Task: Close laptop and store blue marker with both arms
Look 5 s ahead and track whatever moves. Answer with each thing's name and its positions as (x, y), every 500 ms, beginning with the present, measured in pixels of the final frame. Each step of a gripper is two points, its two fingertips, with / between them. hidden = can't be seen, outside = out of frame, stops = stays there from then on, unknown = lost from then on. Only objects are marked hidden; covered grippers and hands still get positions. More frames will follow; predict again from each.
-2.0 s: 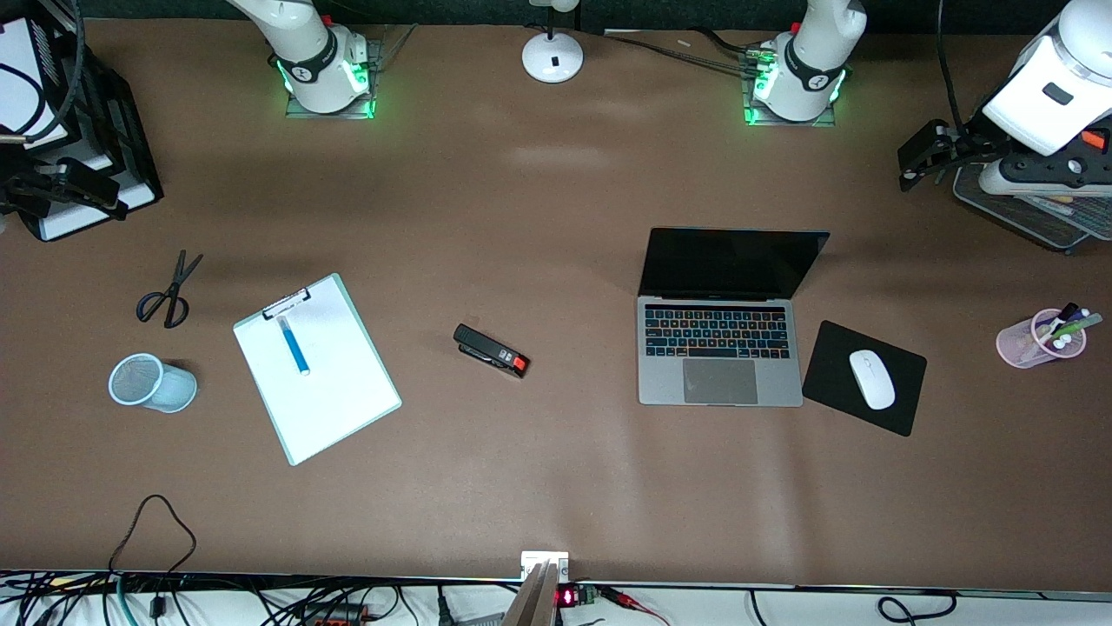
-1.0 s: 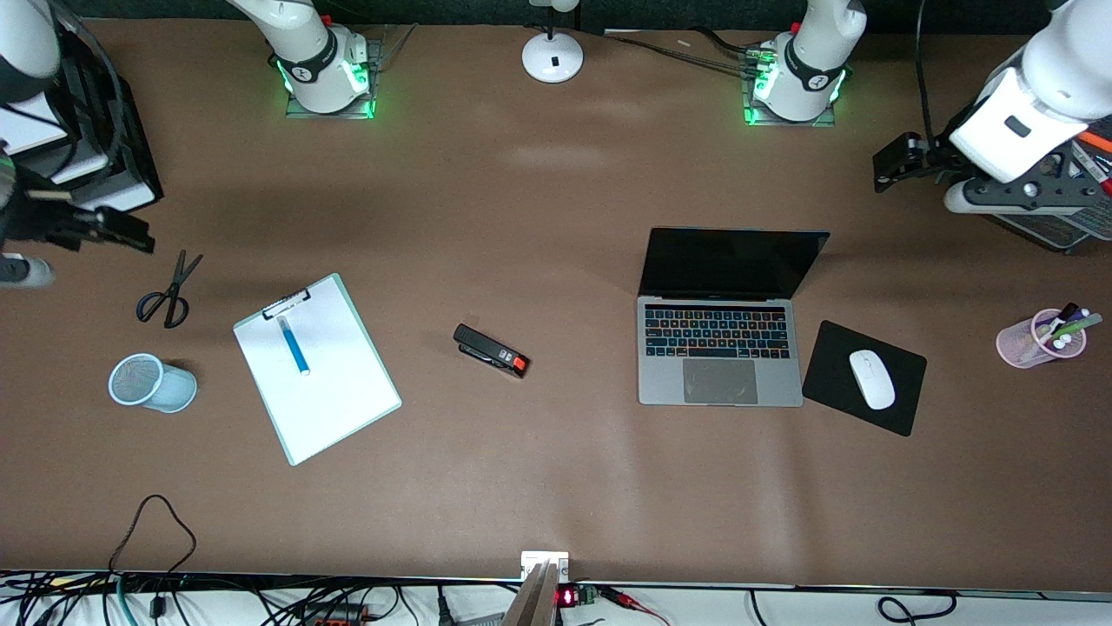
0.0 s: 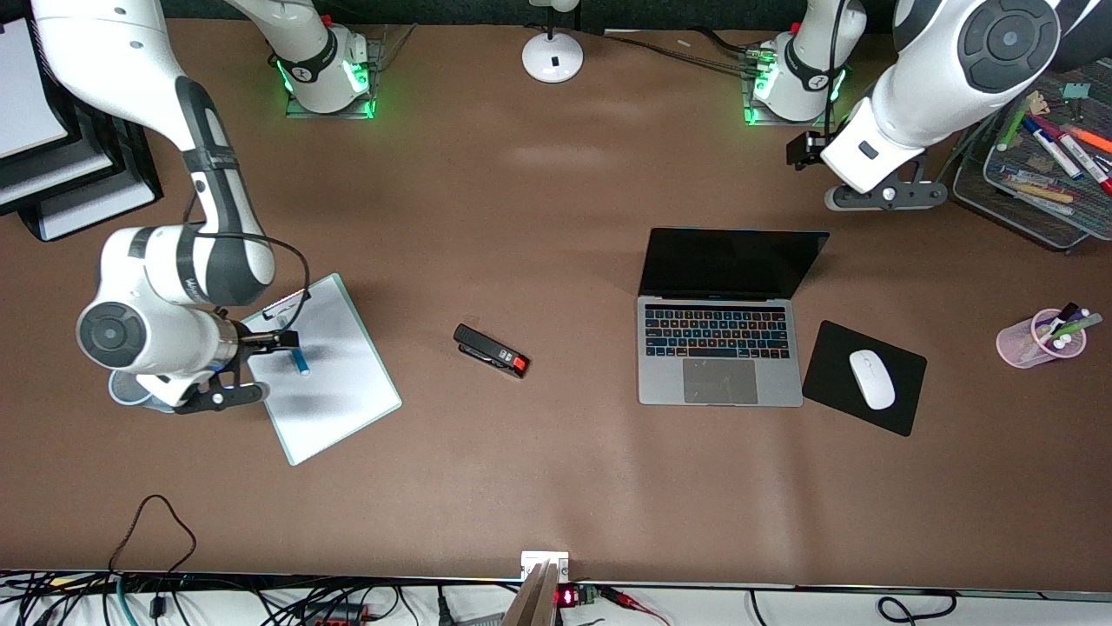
silver laptop: (726, 317) (726, 317) (726, 317) (726, 317) (726, 319) (724, 329) (723, 340) (721, 349) stops
blue marker: (294, 344) (294, 344) (294, 344) (294, 344) (294, 344) (294, 344) (294, 344) (293, 345) (257, 363) (97, 364) (107, 371)
robot's left gripper: (799, 164)/(861, 162) (778, 165)/(837, 164) (757, 191)/(812, 191) (746, 215)/(798, 216) (741, 226)/(792, 227) (735, 246)/(787, 247) (730, 267)/(781, 268) (722, 294)/(772, 295) (718, 311)/(766, 311) (711, 326)/(757, 326) (704, 337)/(748, 337)
robot's right gripper: (238, 354)/(289, 345) (254, 364)/(300, 346) (266, 367)/(304, 351) (275, 369)/(306, 356) (281, 368)/(304, 358) (286, 368)/(308, 359) (290, 369)/(305, 363) (294, 369)/(302, 365) (261, 395)/(270, 391) (163, 373)/(173, 367) (127, 377)/(135, 368)

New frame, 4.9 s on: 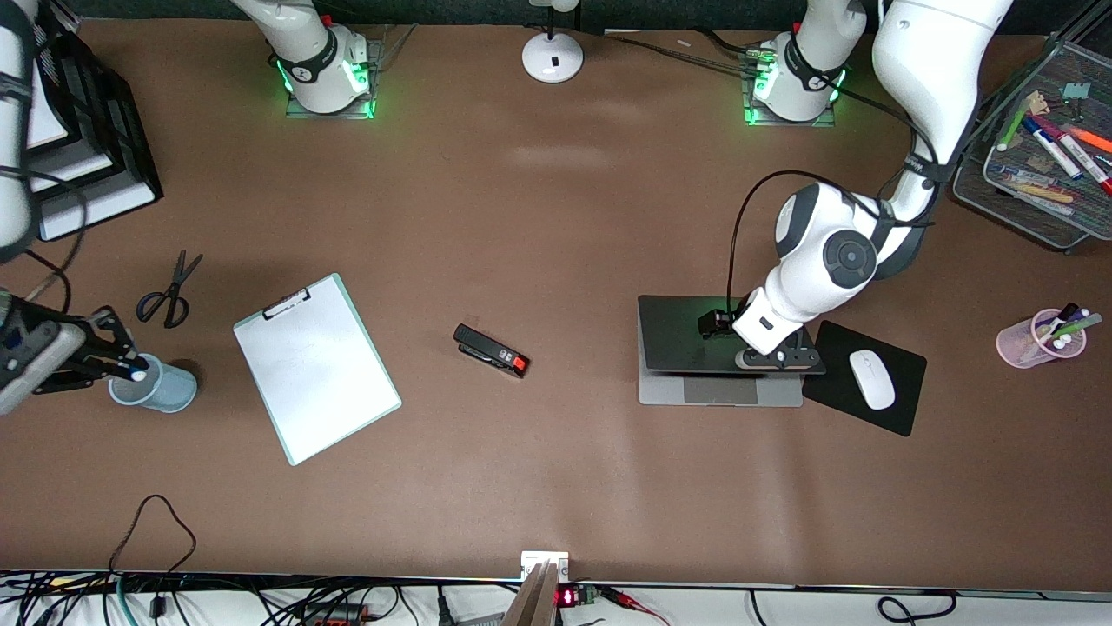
blue marker: (115, 370) (68, 372) (75, 368) (115, 363) (141, 360) (140, 361) (137, 363) (136, 364) (143, 368) (150, 375) (153, 381)
robot's left gripper: (705, 335)/(749, 335) (699, 344)/(741, 343) (705, 357)/(747, 355) (736, 347)/(784, 344) (777, 322)/(832, 319) (809, 296)/(871, 293) (861, 268)/(931, 262) (912, 237)/(989, 236) (953, 197)/(1032, 200) (941, 177)/(1017, 181) (942, 165)/(1019, 170)
robot's right gripper: (134, 375)/(142, 367) (85, 380)/(93, 370) (88, 374)/(95, 364) (112, 367)/(118, 357) (149, 357)/(152, 348) (146, 357)/(149, 348) (137, 359)/(141, 350) (141, 361)/(144, 352) (150, 363)/(153, 355) (147, 371)/(152, 361) (127, 385)/(146, 340)

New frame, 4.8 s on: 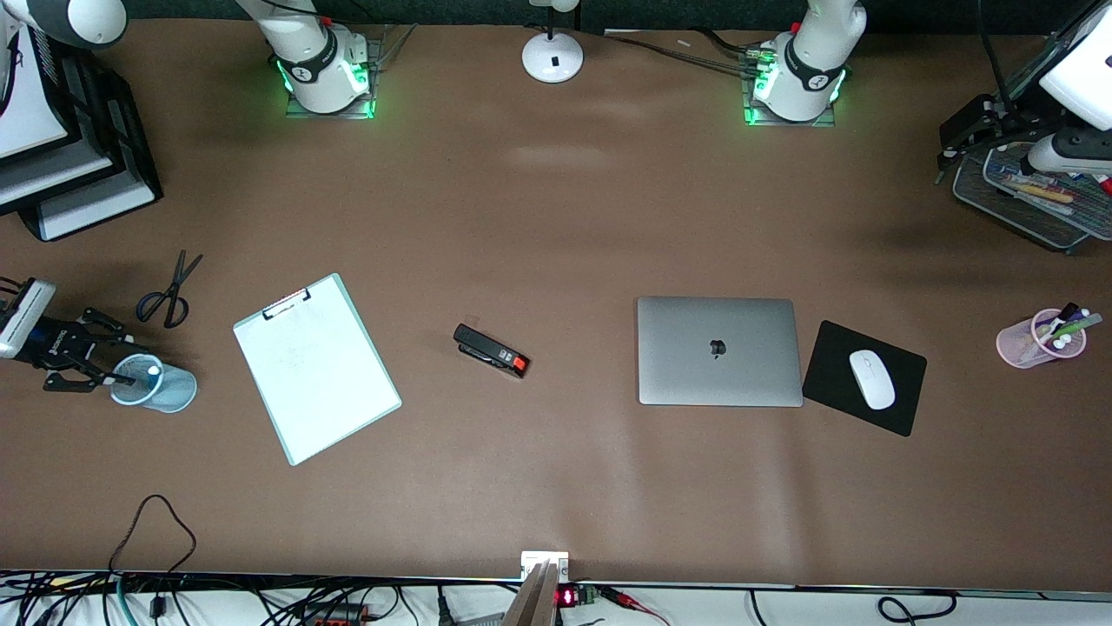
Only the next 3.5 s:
robot's right gripper: (138, 381)/(150, 354) (100, 378)/(120, 325) (75, 370)/(95, 308) (128, 341)/(159, 282) (164, 282)/(214, 251) (134, 258)/(200, 255) (59, 240)/(129, 242) (53, 206)/(123, 208)

